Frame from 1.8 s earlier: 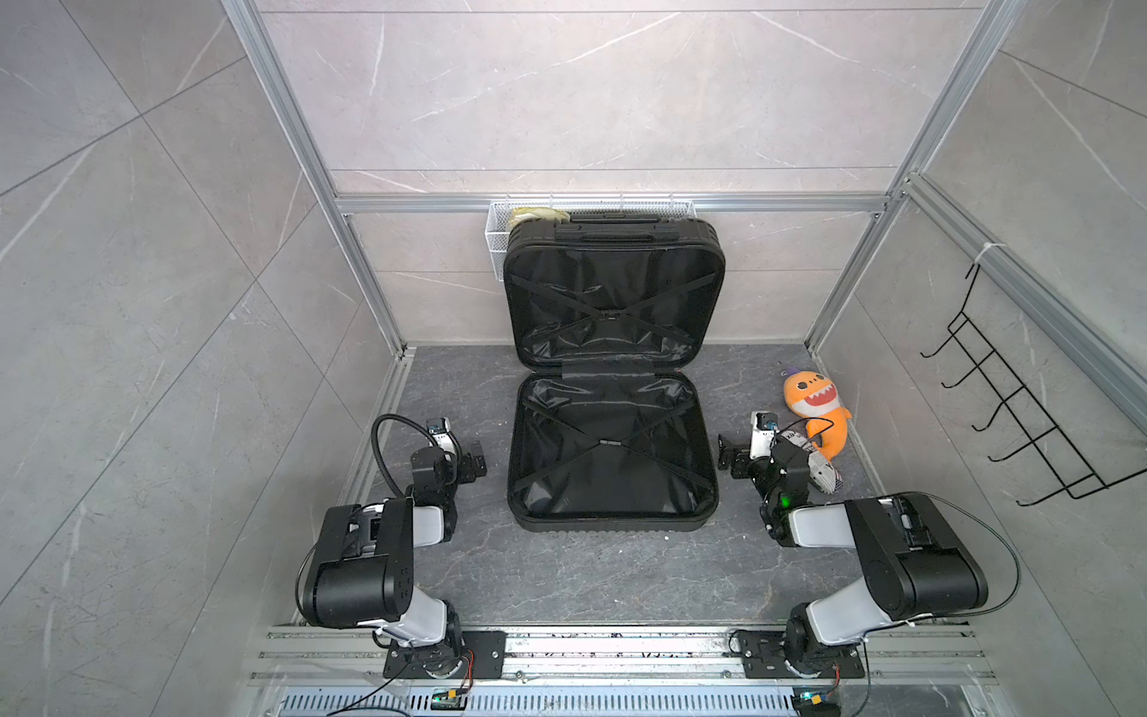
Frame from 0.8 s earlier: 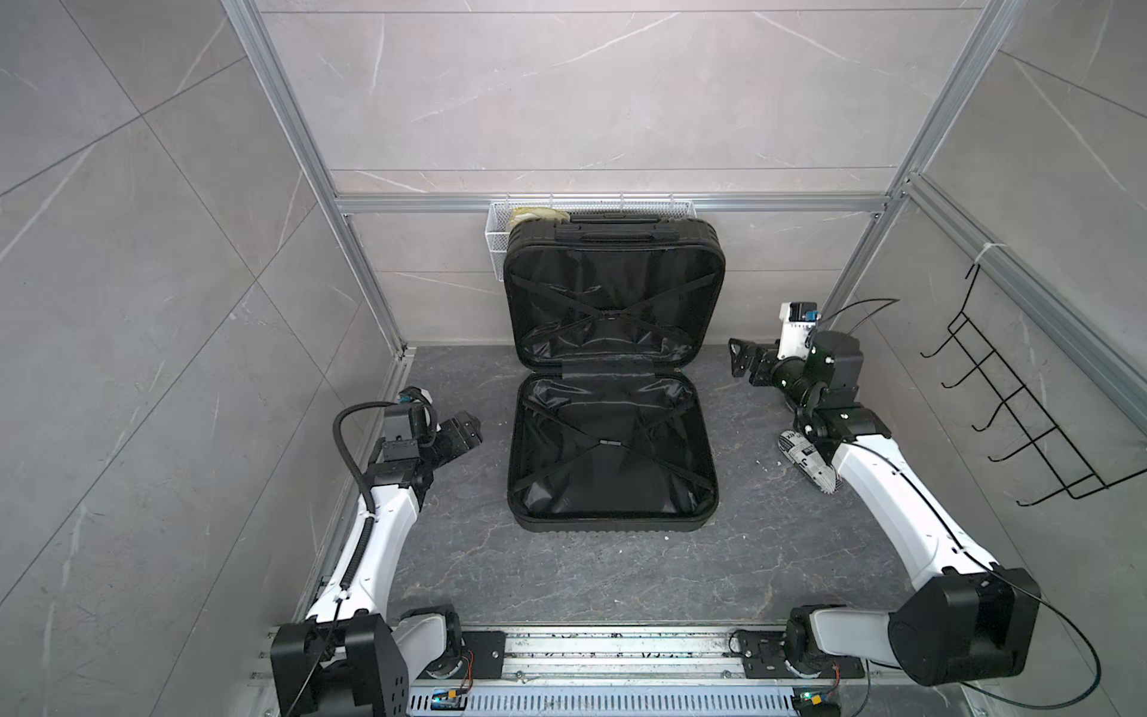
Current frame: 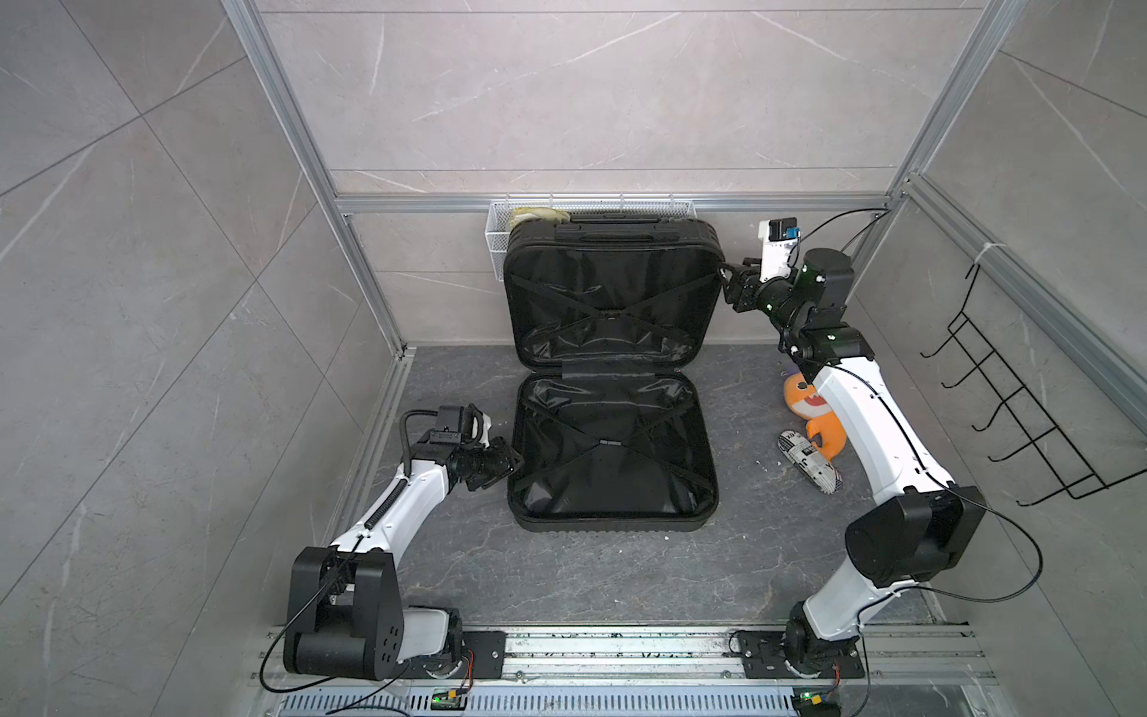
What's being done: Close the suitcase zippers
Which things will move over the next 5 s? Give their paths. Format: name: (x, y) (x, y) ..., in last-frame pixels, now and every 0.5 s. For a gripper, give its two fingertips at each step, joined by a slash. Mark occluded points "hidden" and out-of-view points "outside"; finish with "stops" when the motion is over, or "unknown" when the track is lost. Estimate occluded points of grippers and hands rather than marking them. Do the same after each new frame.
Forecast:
black hard-shell suitcase: (613, 371) (617, 371) (620, 371) (618, 381) (615, 391) stops
robot's left gripper: (508, 469)/(522, 461) (515, 469)/(520, 466) (520, 466)/(524, 463) (524, 454)/(528, 451) (526, 451)/(529, 448) (511, 452)/(524, 441) (474, 467)/(495, 452) (464, 412)/(495, 399) (483, 353)/(517, 343) (490, 317)/(522, 305) (503, 321)/(526, 310)
robot's right gripper: (720, 265)/(744, 261) (705, 263)/(724, 258) (726, 258)/(728, 257) (731, 273)/(735, 272) (729, 314)/(734, 312) (710, 410)/(720, 407) (718, 431)/(731, 429) (703, 443)/(719, 439) (691, 452)/(706, 447) stops

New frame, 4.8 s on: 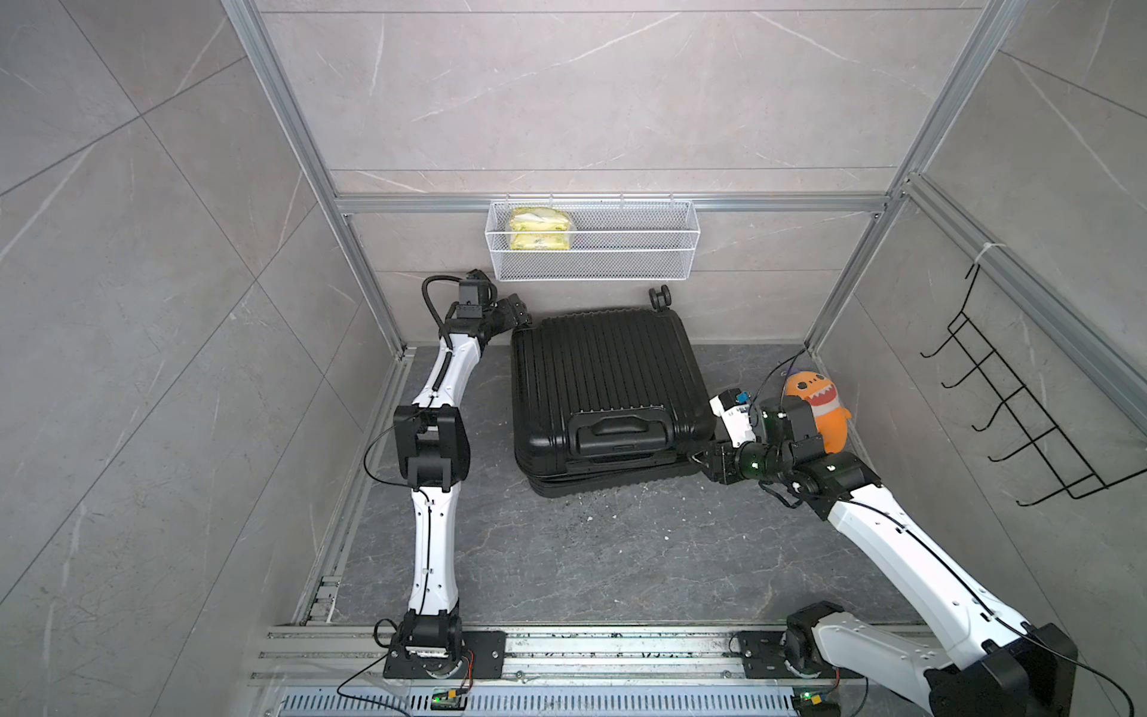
black hard-shell suitcase: (609, 396) (609, 396) (611, 396) (608, 396) (578, 396) (559, 396) (556, 396) (558, 403) (545, 409) (536, 412) (536, 409)
robot's left gripper: (498, 320)/(527, 307) (498, 333)/(516, 326) (490, 396)/(514, 388) (500, 386)/(534, 381) (492, 436)/(529, 422) (486, 457)/(517, 431) (496, 452)/(521, 427) (482, 433)/(492, 425) (445, 427)/(456, 420) (448, 404)/(460, 400) (449, 398)/(460, 395)
robot's right gripper: (689, 455)/(705, 452) (700, 450)/(718, 448) (713, 427)/(733, 427) (711, 404)/(729, 405) (650, 435)/(665, 430) (630, 452)/(645, 444) (655, 455)/(672, 447) (685, 445)/(705, 439) (712, 455)/(731, 453) (667, 475)/(677, 468) (649, 470)/(656, 464)

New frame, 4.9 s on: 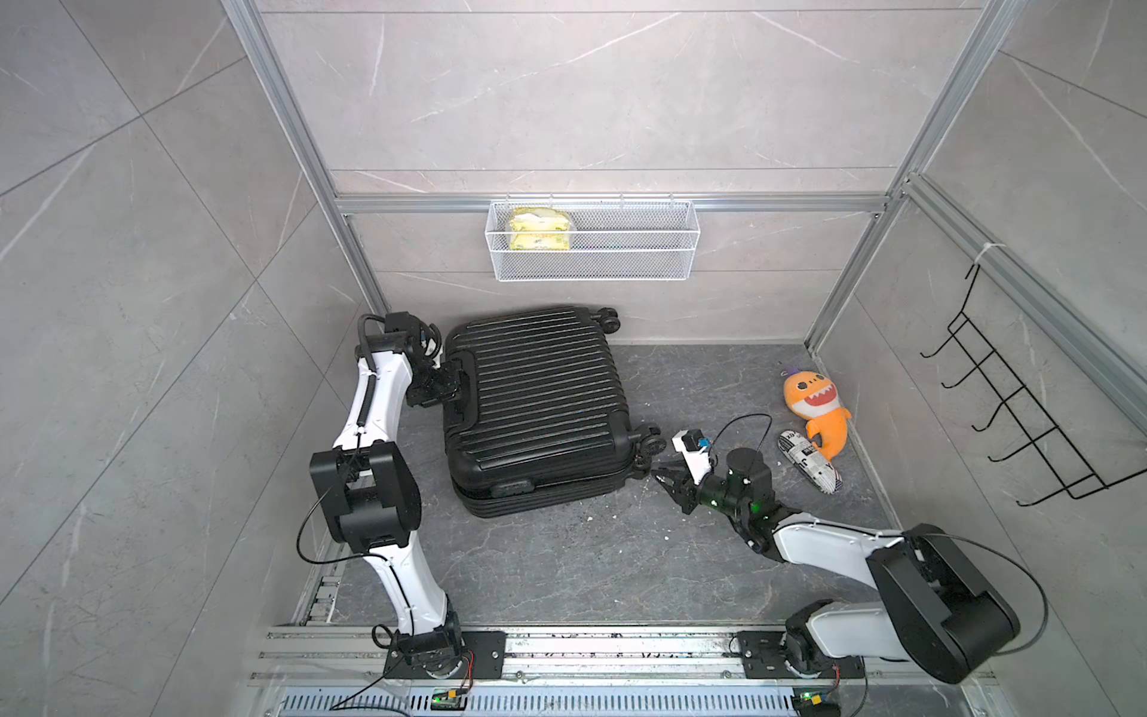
robot's right gripper: (652, 472)/(659, 466) (639, 469)/(645, 462) (628, 464)/(637, 452) (627, 463)/(630, 460) (626, 474)/(627, 472) (626, 480)/(628, 477) (636, 476)/(640, 472) (629, 486)/(638, 474) (625, 476)/(635, 465) (622, 465)/(631, 452) (617, 463)/(622, 453)

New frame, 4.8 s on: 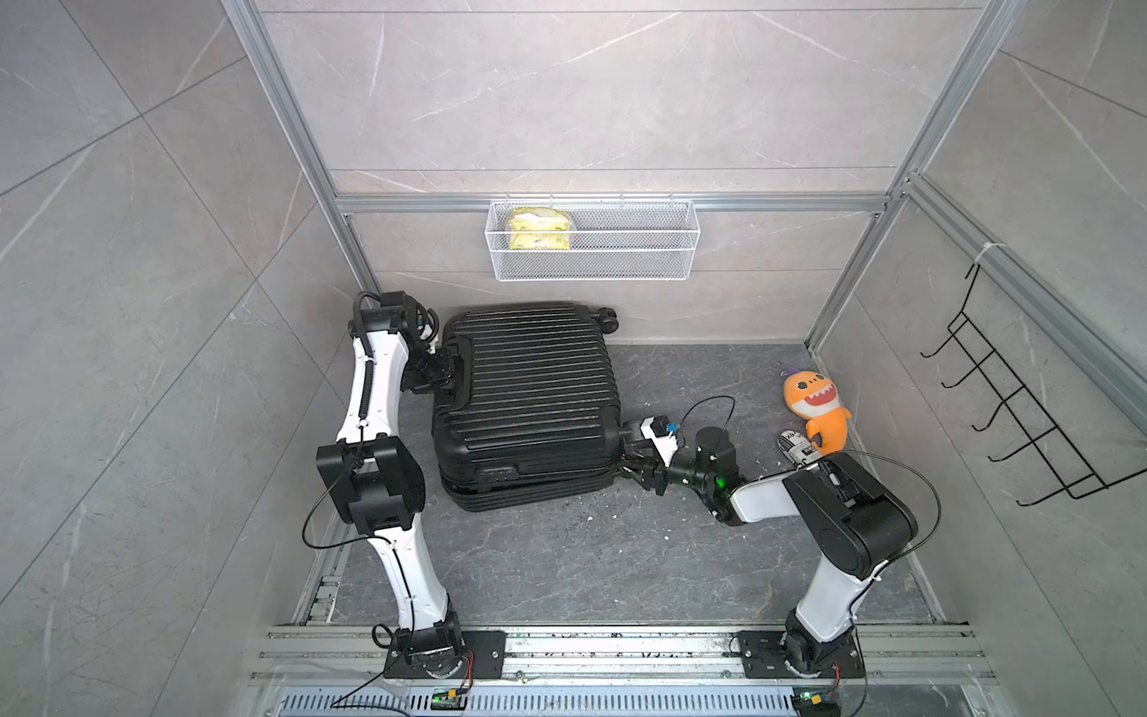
robot's right gripper: (618, 464)/(626, 451) (617, 460)/(619, 456) (614, 463)/(620, 452) (617, 461)/(619, 457) (622, 483)/(627, 476) (616, 474)/(621, 468) (618, 470)/(626, 461) stops

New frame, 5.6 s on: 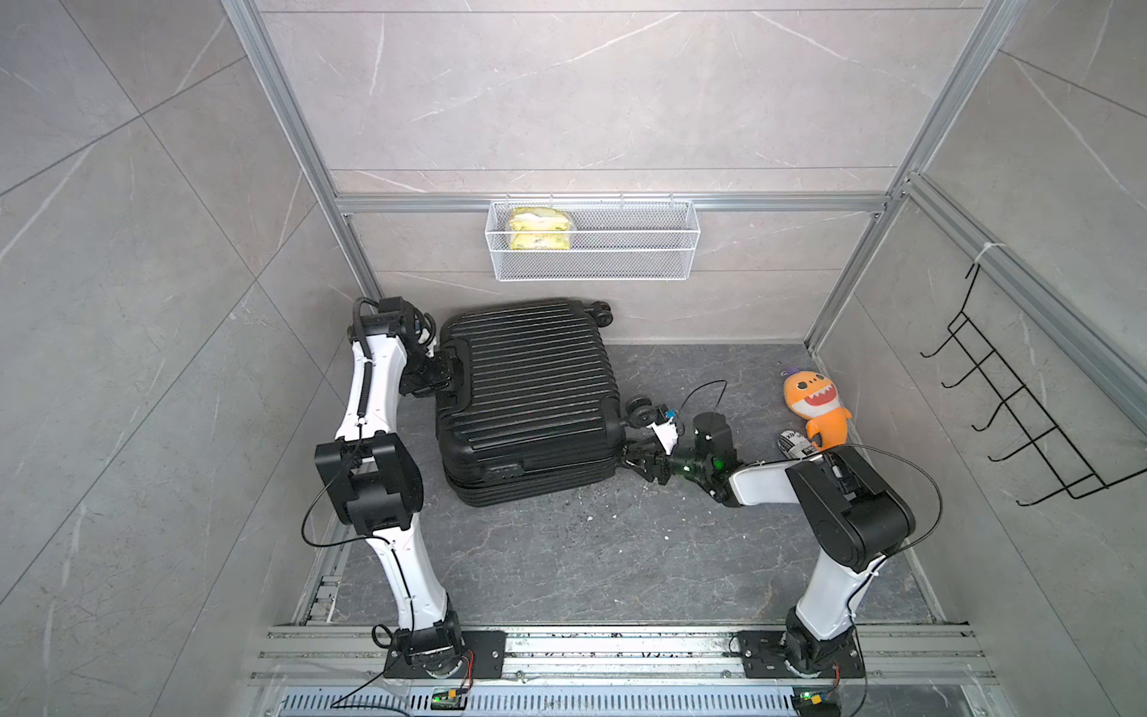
robot's right gripper: (621, 458)/(629, 448) (619, 460)/(622, 454) (618, 459)/(622, 452) (617, 453)/(620, 447) (619, 454)/(621, 453) (621, 469)/(623, 467) (623, 485)/(625, 483) (621, 497)/(625, 492) (635, 484)/(645, 476) (652, 450)/(661, 444) (676, 434)/(684, 431)

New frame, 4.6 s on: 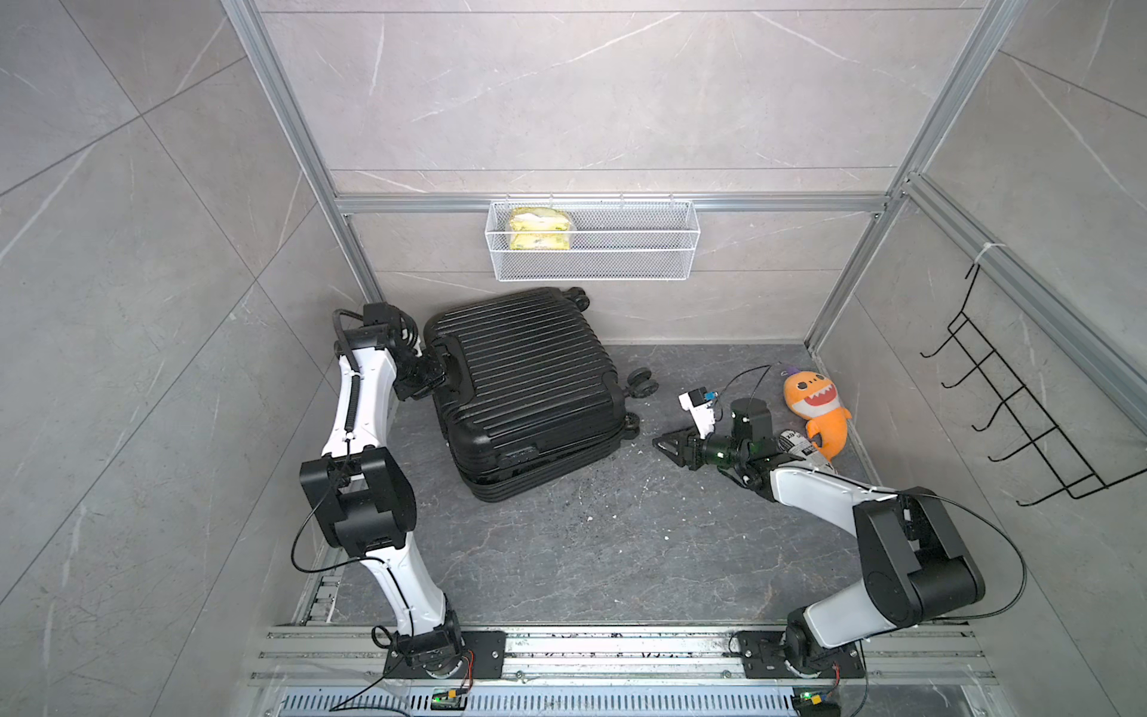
black hard-shell suitcase: (525, 391) (531, 409) (532, 419) (529, 417) (529, 416) (529, 416) (528, 415) (527, 414) (535, 416) (545, 420) (563, 418)
robot's left gripper: (439, 387)/(451, 380) (445, 396)/(457, 390) (447, 390)/(458, 386) (445, 388)/(456, 384) (445, 388)/(456, 384) (445, 387)/(456, 383) (444, 387)/(456, 383) (444, 386)/(455, 382) (446, 397)/(457, 390) (448, 412)/(460, 402) (476, 427)/(487, 415)
robot's right gripper: (654, 442)/(663, 437) (674, 434)/(683, 432) (649, 445)/(655, 439) (631, 483)/(636, 473) (622, 492)/(624, 480) (618, 496)/(620, 485) (617, 499)/(617, 494) (616, 497)/(616, 495) (633, 488)/(633, 487) (627, 499)/(628, 498) (597, 510)/(598, 509)

